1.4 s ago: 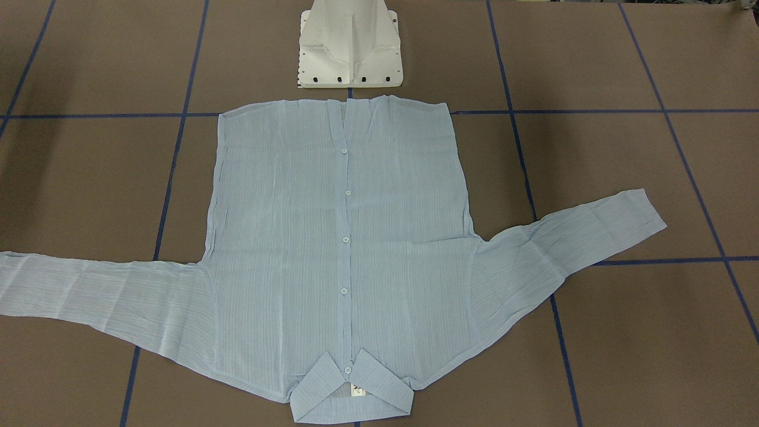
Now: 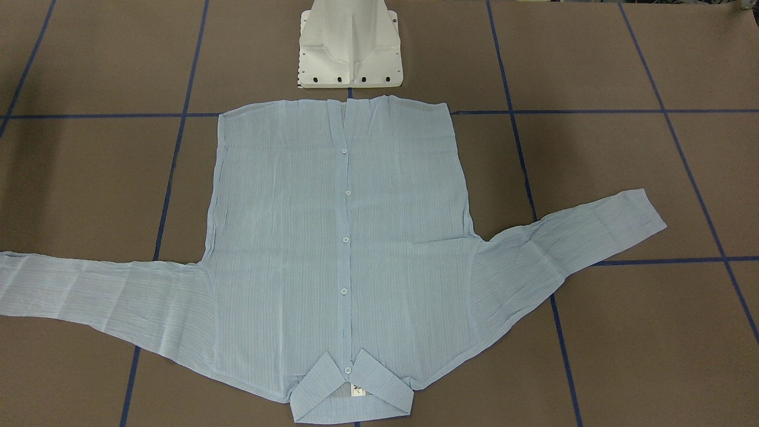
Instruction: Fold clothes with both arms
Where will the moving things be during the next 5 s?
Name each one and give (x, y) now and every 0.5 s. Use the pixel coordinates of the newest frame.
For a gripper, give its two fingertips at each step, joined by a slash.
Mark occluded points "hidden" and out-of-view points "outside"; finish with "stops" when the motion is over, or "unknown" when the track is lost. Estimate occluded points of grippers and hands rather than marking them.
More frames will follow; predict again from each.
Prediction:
robot's right gripper: outside outside outside outside (5, 261)/outside (7, 263)/outside (3, 262)/outside (1, 261)/outside outside outside outside

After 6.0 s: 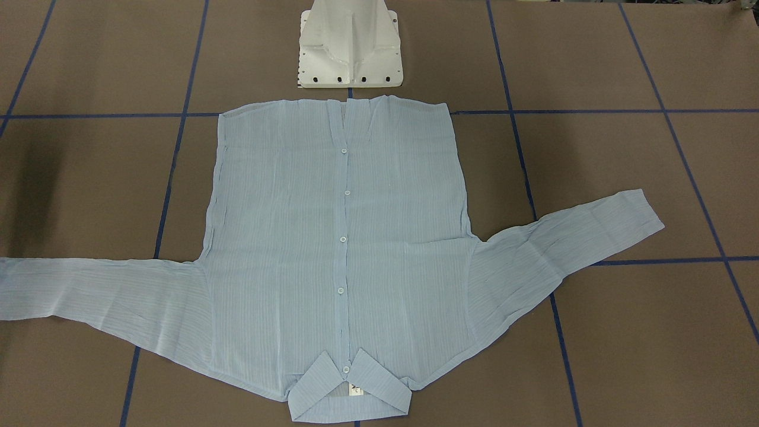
light blue button-up shirt: (336, 262) (346, 261) (355, 259) (361, 258) (368, 256) stops
robot's left gripper: outside outside outside outside outside outside outside outside/(734, 213) (697, 211)/(662, 213) (671, 195)/(645, 198) (645, 195)/(627, 199)
robot's right gripper: outside (26, 269)/(25, 269) (184, 255)/(183, 256) (324, 250)/(323, 250) (382, 259)/(381, 259) (409, 266)/(407, 267) (441, 251)/(412, 265) (435, 238)/(390, 255) (363, 236)/(314, 248) (299, 226)/(249, 235) (289, 226)/(239, 234)

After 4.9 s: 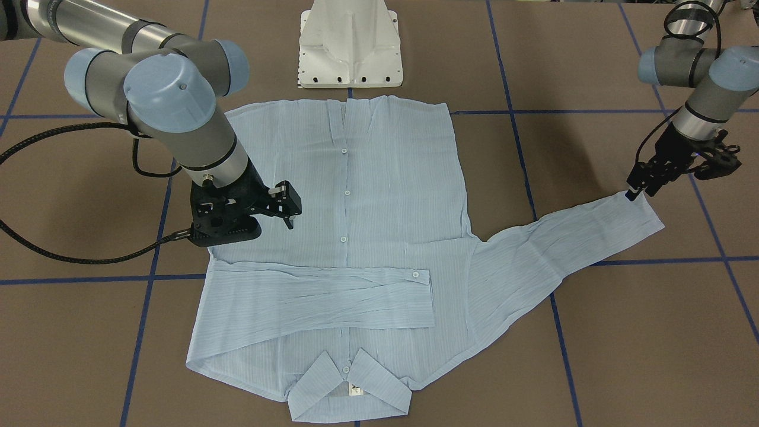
light blue button-up shirt: (368, 256) (368, 256) (368, 256) (368, 256) (368, 256) (367, 256) (367, 256) (361, 256) (347, 257) (341, 257) (340, 257)
robot's left gripper: (648, 195)/(629, 199) (647, 195)/(631, 198) (648, 194)/(634, 197) (645, 194)/(633, 197) (642, 192)/(633, 195) (636, 189)/(636, 189) (622, 175)/(622, 175) (582, 188)/(582, 188) (445, 194)/(445, 194) (327, 193)/(327, 193) (315, 198)/(315, 198)
robot's right gripper: (289, 226)/(239, 234) (288, 226)/(239, 233) (288, 226)/(239, 234) (288, 226)/(238, 234) (286, 226)/(236, 233) (286, 226)/(236, 234) (259, 227)/(209, 233) (191, 221)/(139, 227) (111, 206)/(53, 215) (82, 205)/(22, 215) (83, 205)/(22, 215)

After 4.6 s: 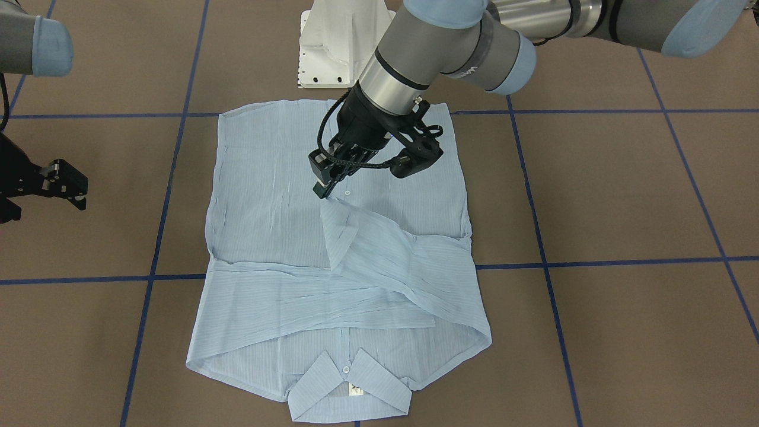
robot's left gripper: (321, 194)/(321, 194) (314, 199)/(314, 199) (288, 222)/(288, 223) (266, 224)/(257, 226) (290, 219)/(248, 223) (347, 212)/(305, 214) (424, 177)/(382, 176) (463, 154)/(421, 150) stops
robot's right gripper: (82, 205)/(22, 215) (83, 205)/(23, 215) (83, 206)/(23, 216) (84, 207)/(24, 216) (93, 203)/(34, 214) (119, 185)/(64, 195) (180, 158)/(133, 166) (208, 137)/(168, 142) (229, 124)/(191, 127) (232, 123)/(198, 126) (238, 119)/(208, 122)

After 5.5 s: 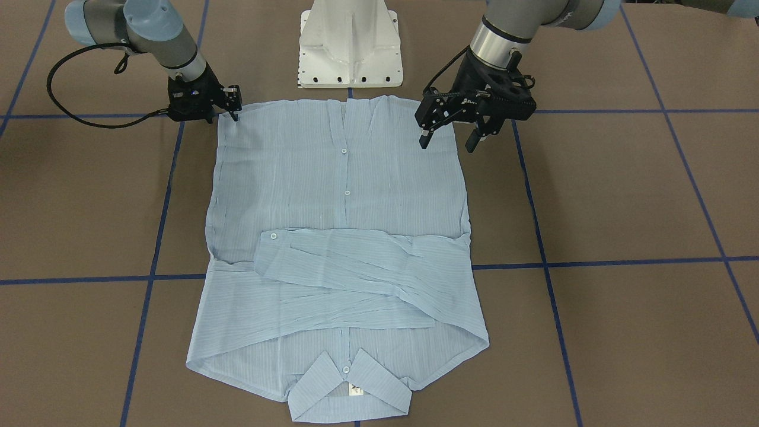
robot's left gripper: (466, 151)/(424, 147) (466, 151)/(424, 147) (467, 152)/(424, 148) (467, 152)/(424, 148) (467, 153)/(425, 149) (469, 154)/(427, 150) (487, 152)/(448, 152) (462, 123)/(430, 127) (454, 112)/(425, 117) stops
robot's right gripper: (237, 119)/(212, 122) (235, 117)/(214, 119) (233, 117)/(217, 118) (232, 117)/(215, 119) (229, 118)/(217, 119) (223, 119)/(223, 119) (226, 118)/(226, 118) stops

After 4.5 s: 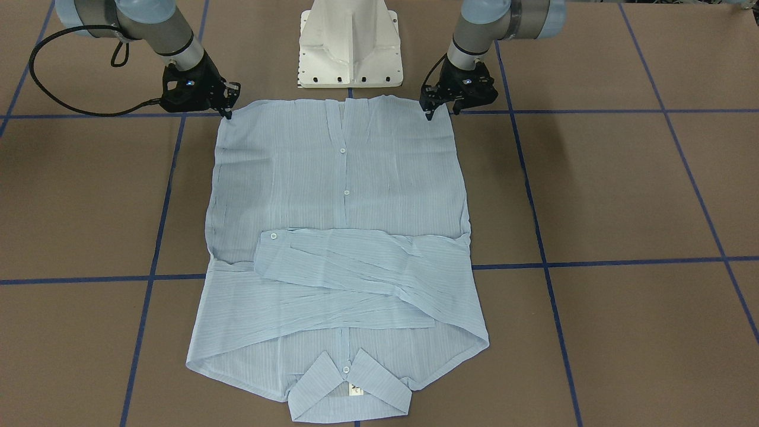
light blue button-up shirt: (340, 257) (340, 257) (340, 257) (340, 257) (340, 257) (340, 256) (340, 258) (340, 260) (340, 263) (340, 272) (340, 283)
robot's left gripper: (454, 114)/(428, 119) (452, 114)/(430, 118) (446, 116)/(435, 118) (445, 115)/(437, 117) (443, 114)/(443, 114) (445, 110)/(445, 110) (437, 116)/(436, 116) (445, 122)/(445, 122) (450, 123)/(450, 123) (458, 131)/(457, 131) (472, 144)/(472, 144)
robot's right gripper: (229, 118)/(229, 118) (229, 118)/(229, 118) (227, 119)/(227, 119) (226, 119)/(226, 119) (224, 121)/(224, 121) (222, 123)/(222, 123) (220, 125)/(220, 125) (212, 128)/(212, 128) (209, 130)/(209, 130) (206, 136)/(205, 136) (197, 153)/(197, 153)

